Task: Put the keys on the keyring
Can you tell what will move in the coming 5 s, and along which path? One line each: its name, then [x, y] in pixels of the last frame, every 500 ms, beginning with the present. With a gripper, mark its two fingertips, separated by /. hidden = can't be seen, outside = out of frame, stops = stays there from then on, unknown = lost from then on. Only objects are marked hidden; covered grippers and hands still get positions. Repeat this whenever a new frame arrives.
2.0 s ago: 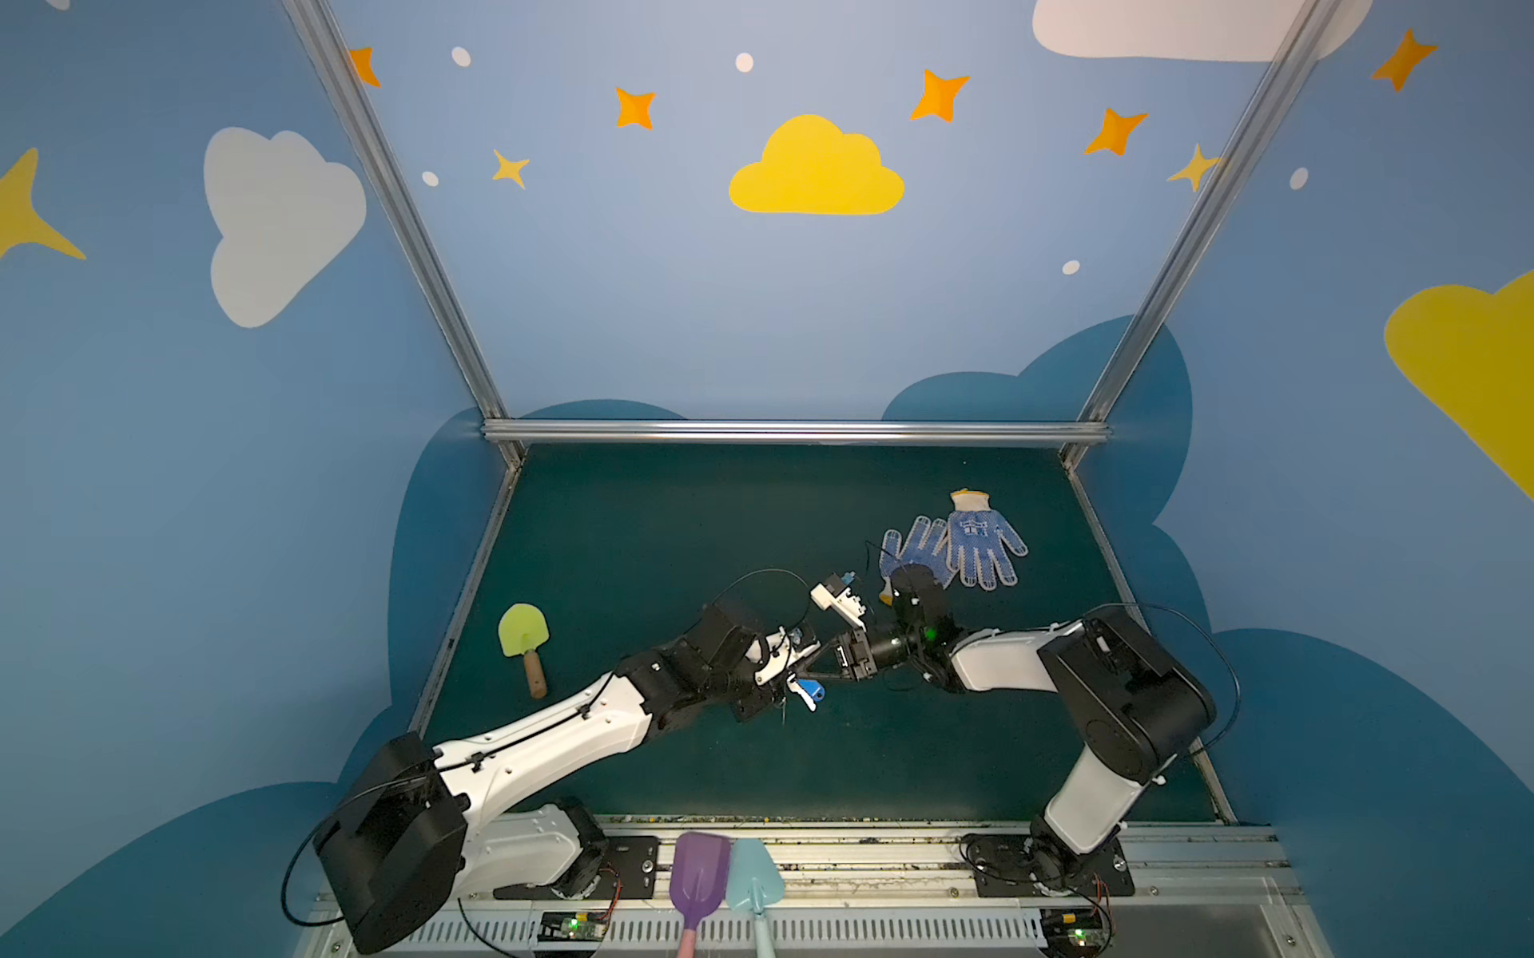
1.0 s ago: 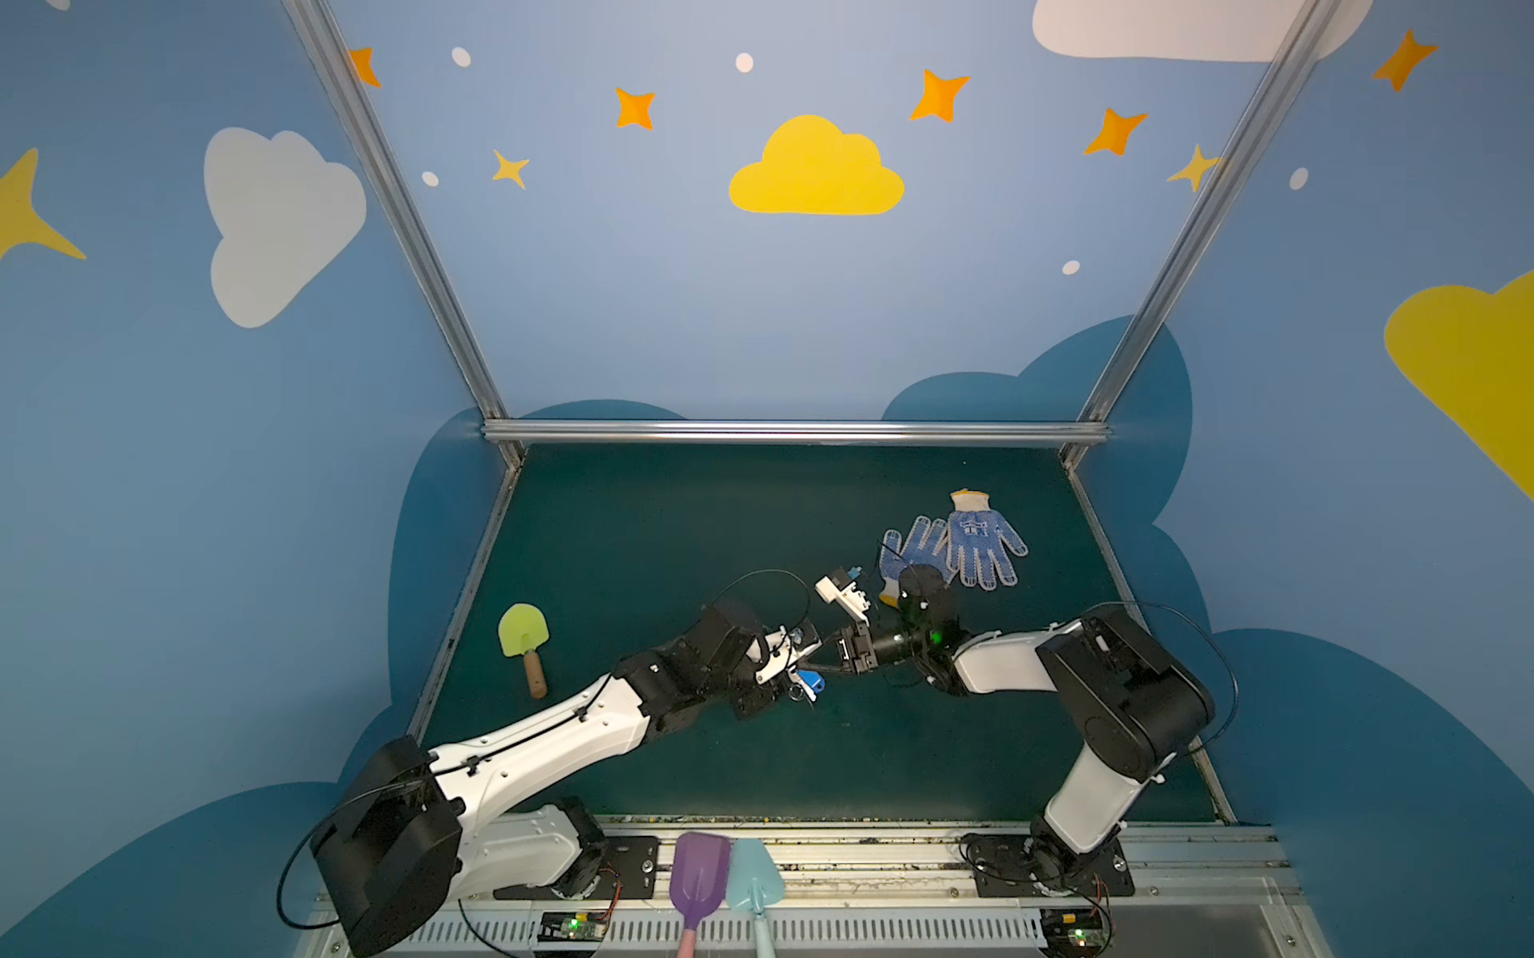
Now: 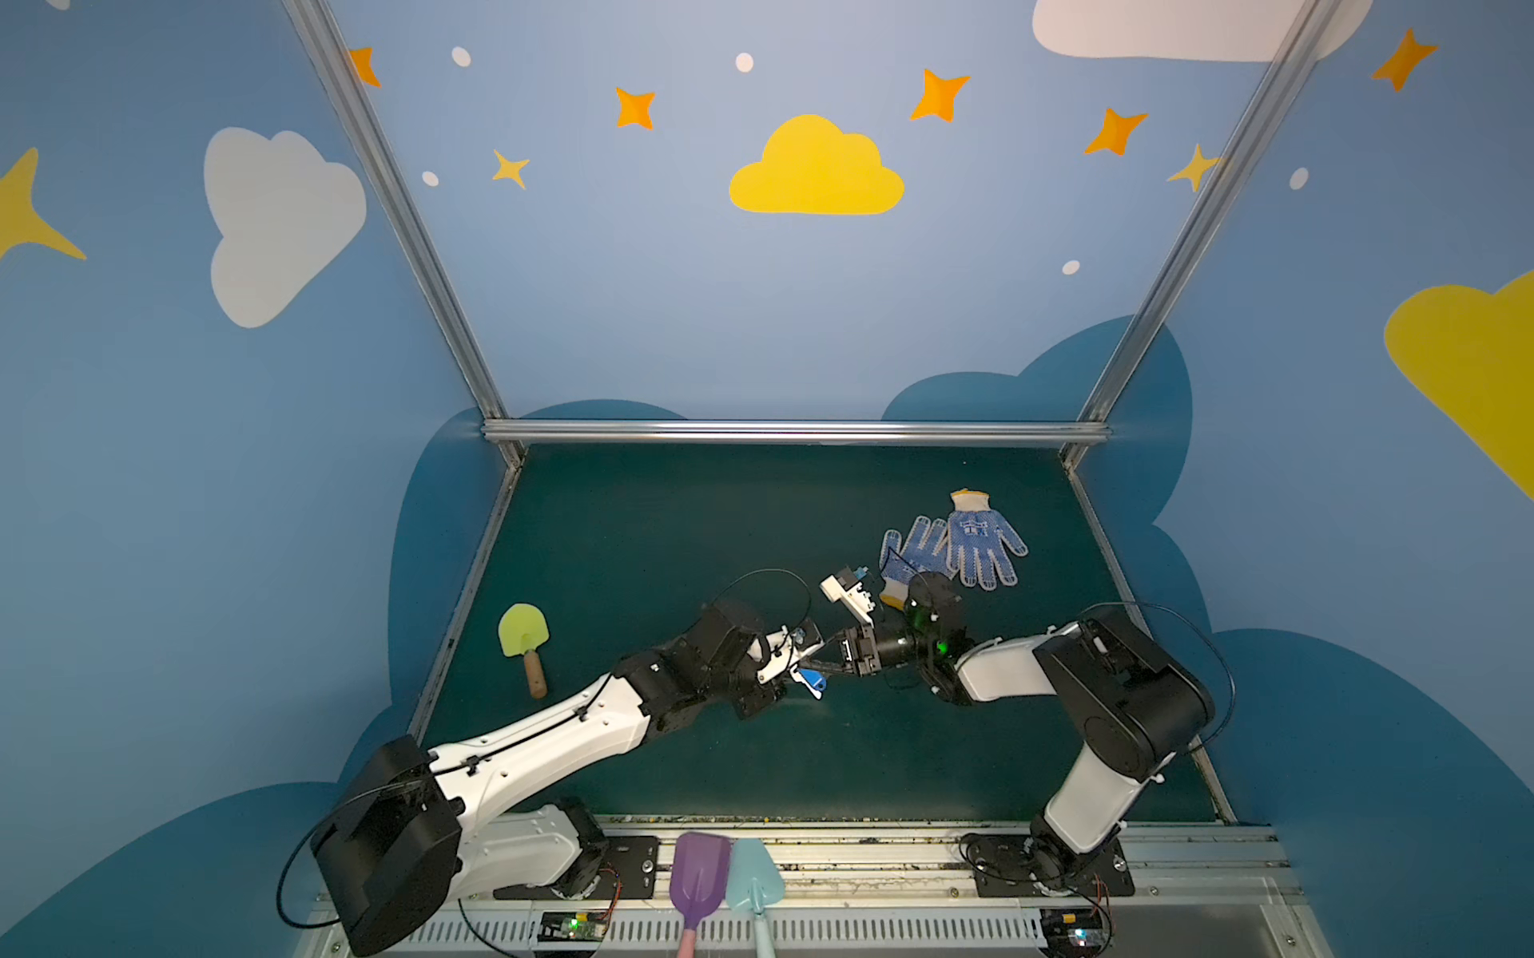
blue-headed key: [810, 680] [813, 680] [805, 659] [831, 687] [840, 702] [843, 679] [850, 671] hidden hidden hidden hidden
grey metal plate with keyrings: [791, 678] [791, 680] [777, 730] stops
left gripper: [793, 673]/[786, 683] [796, 675]/[789, 687] [789, 702]/[772, 723] [772, 684]/[760, 706] [774, 660]/[765, 683] [797, 627]/[796, 636] [788, 610]/[786, 620] [751, 681]/[738, 701] [778, 663]/[770, 676] [811, 649]/[802, 667] [822, 655]/[813, 672]
right gripper: [803, 659]/[805, 666] [805, 659]/[808, 666] [805, 635]/[808, 642] [818, 666]/[821, 673] [826, 683]/[829, 691] [831, 659]/[833, 669] [836, 656]/[838, 666] [832, 683]/[837, 693] [824, 702]/[827, 712] [815, 700]/[818, 710] [817, 687]/[819, 697]

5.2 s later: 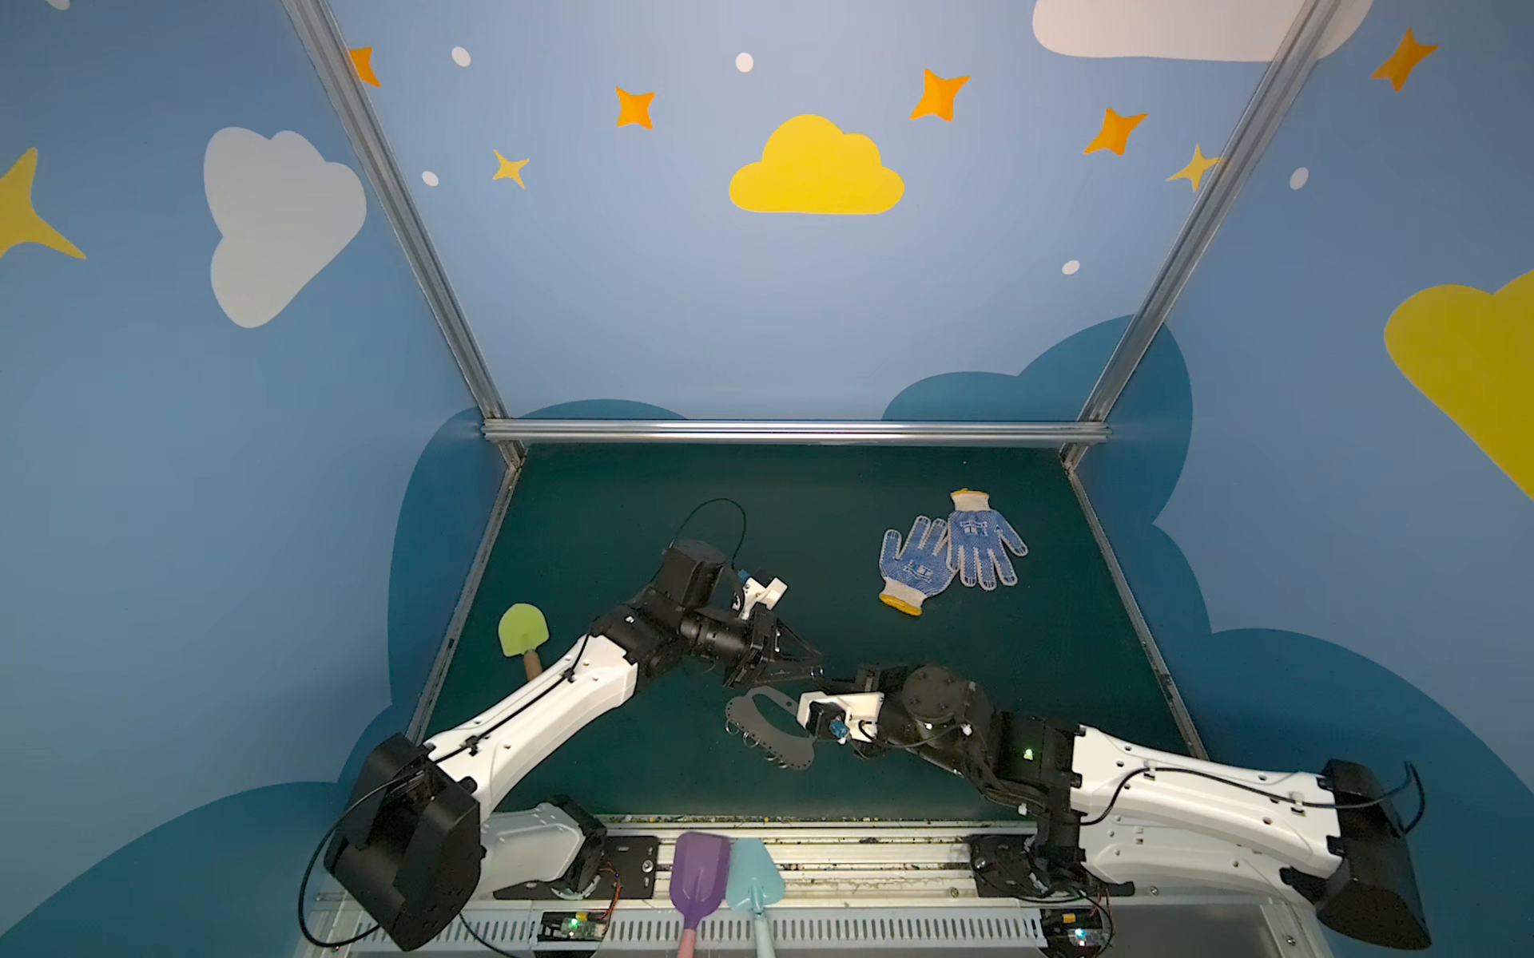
blue-headed key: hidden hidden hidden hidden hidden hidden hidden hidden [834, 728] [816, 705] [809, 700]
grey metal plate with keyrings: [772, 728] [772, 728] [772, 728] [772, 728] [772, 728] [772, 728] [775, 723] [793, 697] [811, 671] [809, 658] [802, 657]
left gripper: [822, 659]/[815, 671] [810, 649]/[803, 664] [766, 661]/[757, 683] [741, 706]/[728, 728] [755, 713]/[741, 730] [759, 721]/[746, 736] [763, 722]/[754, 734] [777, 692]/[771, 704] [791, 662]/[788, 674] [792, 653]/[790, 663] [790, 651]/[787, 661]
right gripper: [820, 683]/[822, 692] [823, 681]/[826, 691] [836, 690]/[838, 700] [853, 704]/[856, 714] [859, 707]/[861, 716] [864, 707]/[867, 716] [862, 707]/[864, 716] [845, 707]/[847, 716] [828, 707]/[830, 716] [808, 684]/[811, 692] [801, 679]/[803, 686]

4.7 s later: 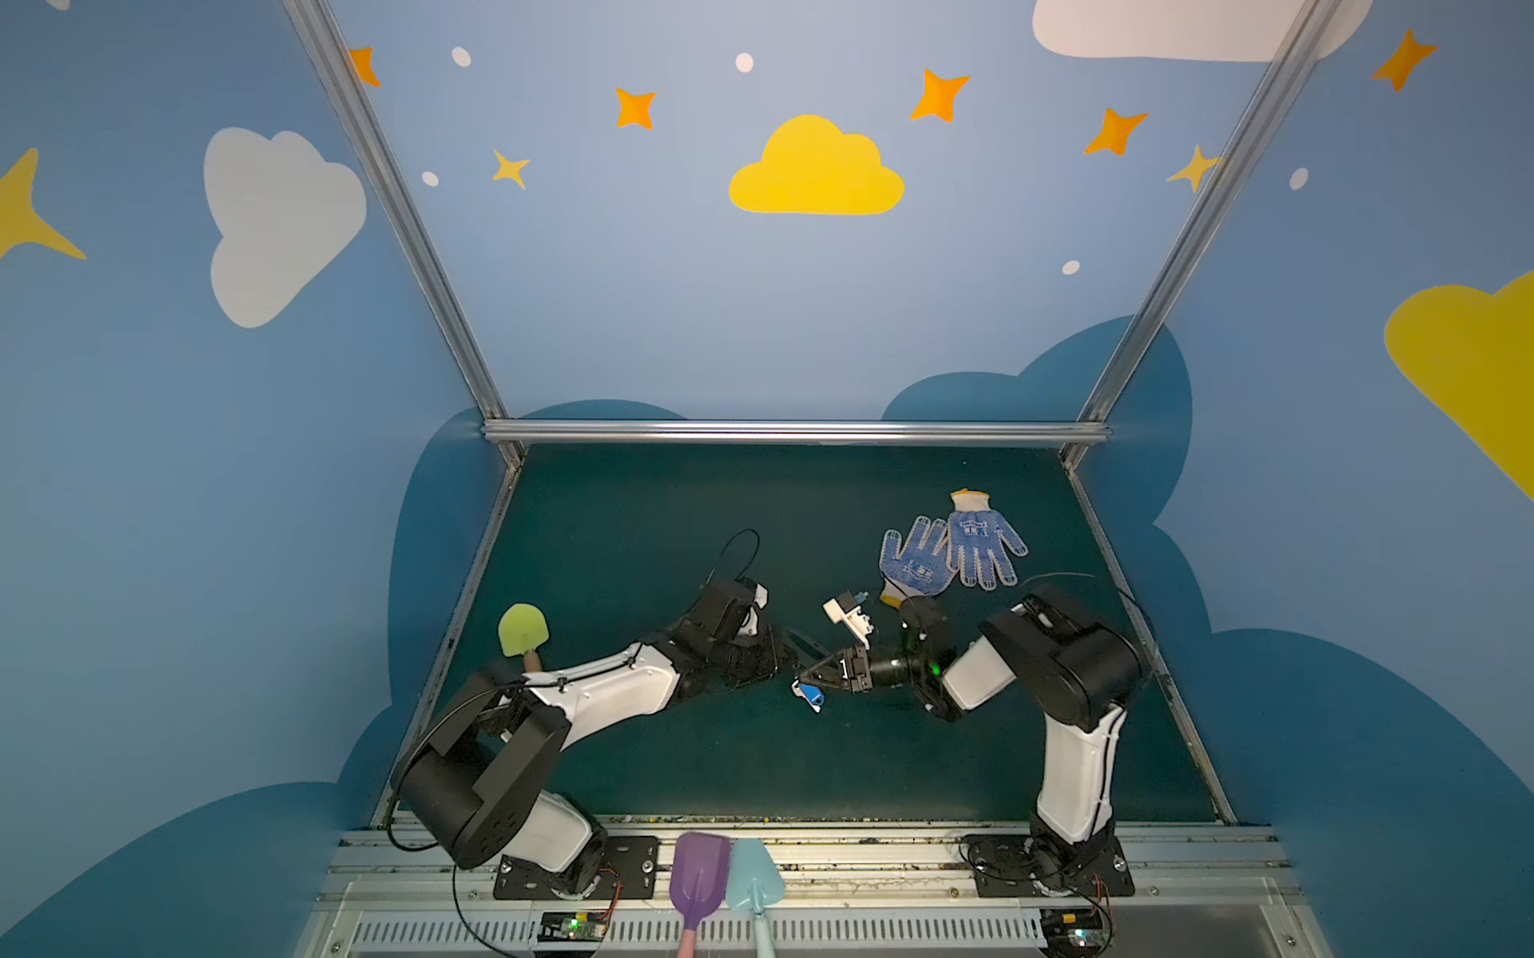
blue-headed key: [808, 695] [810, 704] [805, 692] [805, 684] [807, 676] [801, 678] [796, 678] [800, 662] [802, 654] [798, 678] [795, 670]
right gripper: [801, 673]/[803, 680] [801, 683]/[803, 690] [795, 671]/[798, 678] [794, 663]/[796, 670] [797, 654]/[799, 661] [790, 656]/[793, 663] [784, 656]/[786, 663] [789, 640]/[792, 647] [793, 632]/[795, 639] [789, 656]/[791, 663] [783, 648]/[786, 656]

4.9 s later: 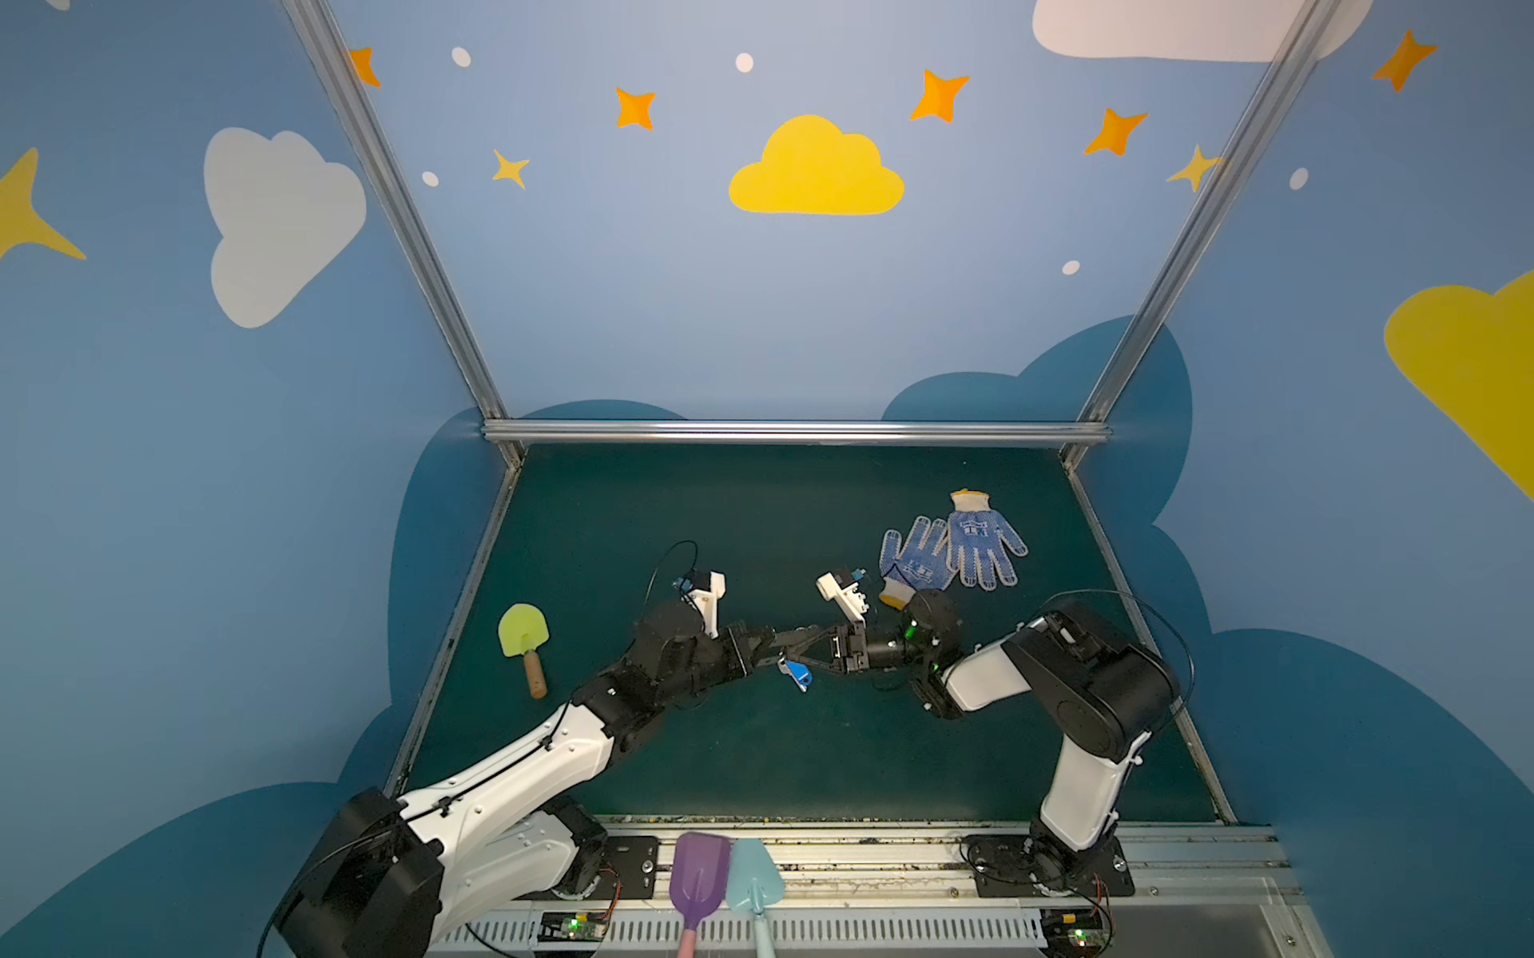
blue-headed key: [796, 671] [793, 667] [794, 661] [798, 651] [801, 651] [805, 650] [808, 651] [818, 657] stops
left gripper: [769, 642]/[769, 651] [773, 640]/[773, 650] [775, 639]/[775, 648] [777, 637]/[777, 647] [776, 635]/[776, 645] [775, 632]/[775, 642] [781, 631]/[781, 640] [795, 629]/[795, 639] [777, 630]/[777, 639] [770, 607]/[768, 618] [792, 613]/[790, 622]
right gripper: [784, 649]/[786, 656] [782, 646]/[785, 653] [784, 639]/[786, 646] [789, 630]/[791, 637] [791, 629]/[794, 636] [796, 627]/[799, 635] [801, 627]/[803, 635] stops

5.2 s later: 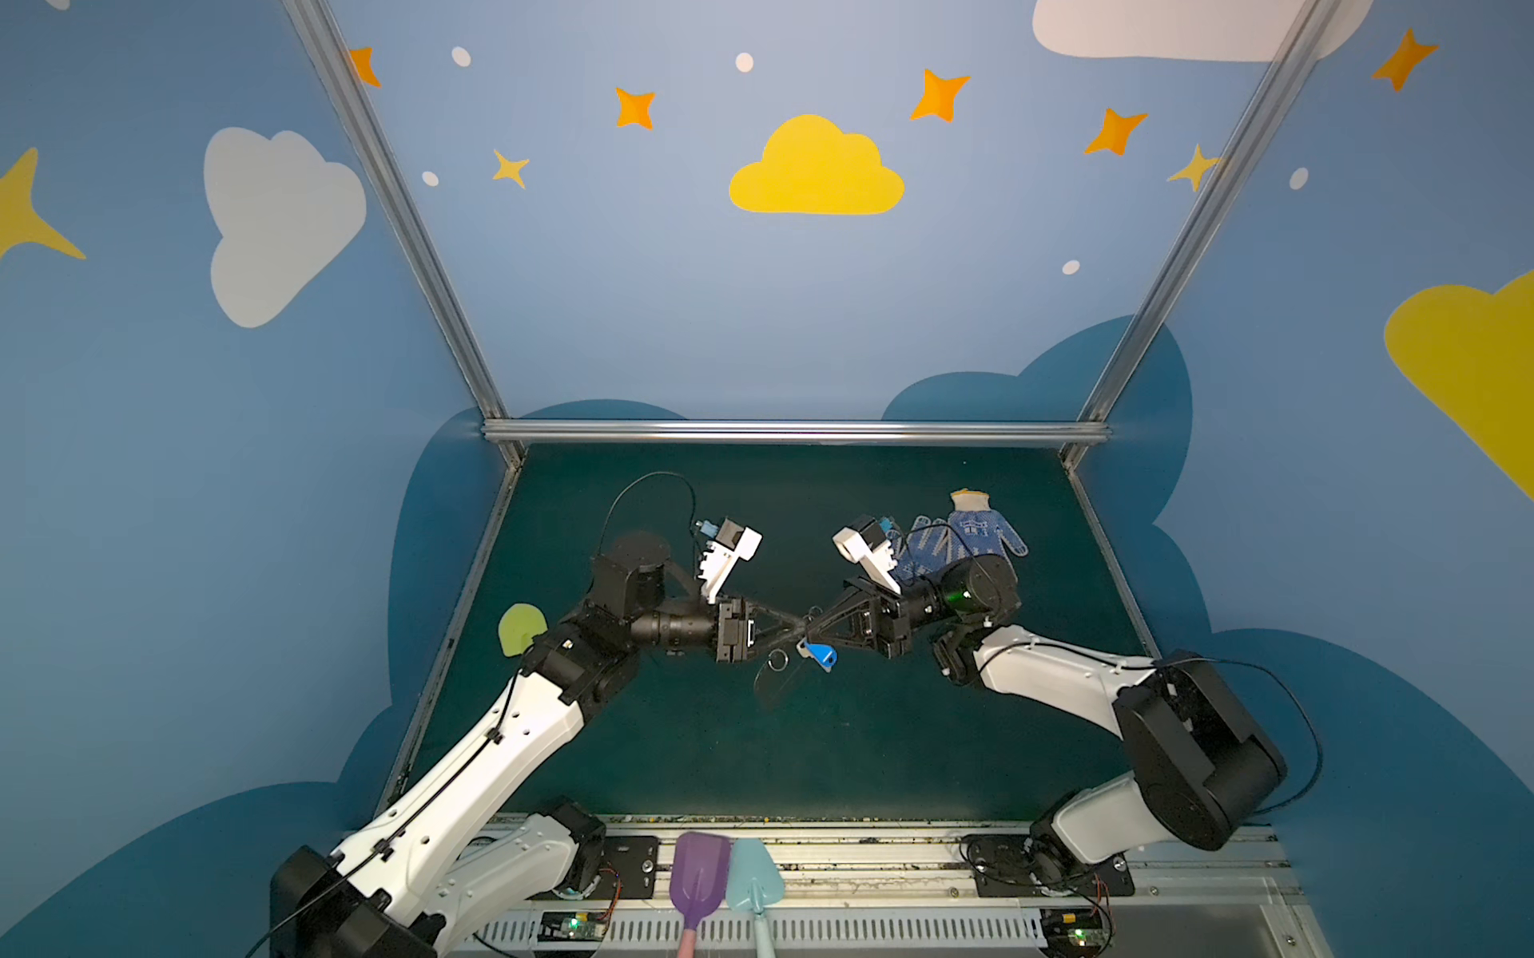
blue-headed key: [817, 654] [820, 661] [822, 663] [818, 661] [793, 642] [779, 620] [781, 618] [787, 615] [790, 613] [795, 615] [801, 623]
grey metal plate with keyrings: [774, 678] [801, 683] [803, 685] [789, 689] [784, 659] [757, 639] [767, 637] [767, 638] [772, 640] [783, 645] [791, 647]

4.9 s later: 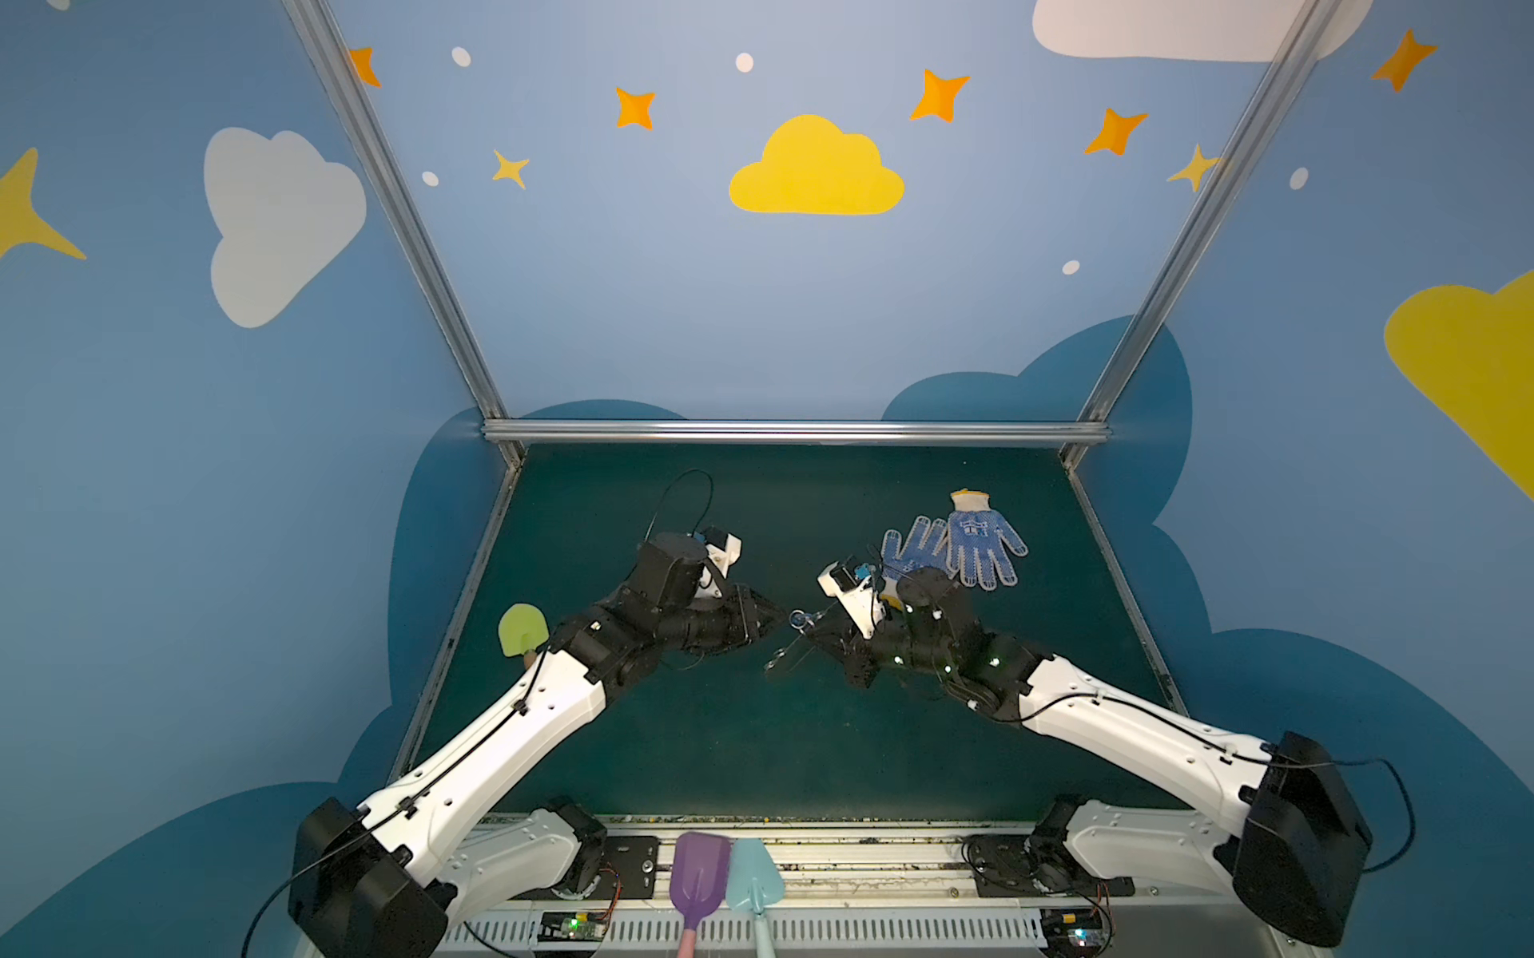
blue-headed key: [801, 623] [803, 623] [805, 623] [810, 626] [815, 630] [815, 649] stops
grey metal plate with keyrings: [791, 647] [791, 647] [789, 647] [797, 650] [805, 654] [809, 671] [810, 685] stops
left gripper: [777, 608]/[772, 627] [793, 613]/[786, 642] [803, 616]/[796, 637] [807, 620]/[799, 638] [810, 625]/[803, 639] [801, 629]/[795, 643] [792, 638]/[787, 652] [785, 664]/[777, 680] [793, 678]/[781, 697] [805, 675]/[792, 694] [812, 672]/[797, 692]
right gripper: [805, 625]/[803, 635] [808, 625]/[805, 635] [808, 625]/[805, 635] [815, 627]/[813, 637] [822, 630]/[820, 639] [825, 645]/[822, 654] [826, 656]/[825, 666] stops

